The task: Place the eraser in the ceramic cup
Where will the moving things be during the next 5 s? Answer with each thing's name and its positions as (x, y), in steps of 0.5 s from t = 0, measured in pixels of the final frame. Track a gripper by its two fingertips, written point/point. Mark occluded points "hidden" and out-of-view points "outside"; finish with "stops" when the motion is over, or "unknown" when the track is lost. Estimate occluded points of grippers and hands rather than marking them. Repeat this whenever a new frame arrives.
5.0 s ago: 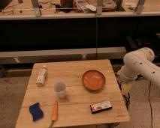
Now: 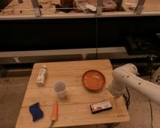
robot gripper: (104, 90)/(116, 104) (103, 90)/(115, 105) (103, 91)/(115, 106) (102, 91)/(115, 107) (102, 92)/(115, 107) (101, 93)/(115, 108) (101, 93)/(114, 109) (100, 94)/(114, 110) (100, 94)/(114, 111) (99, 95)/(114, 112) (98, 96)/(114, 112)

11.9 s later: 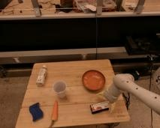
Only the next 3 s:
robot gripper: (96, 95)/(110, 113) (96, 95)/(110, 113) (96, 97)/(110, 114) (97, 98)/(110, 114) (98, 100)/(107, 113) (99, 101)/(106, 112) (100, 101)/(106, 112)

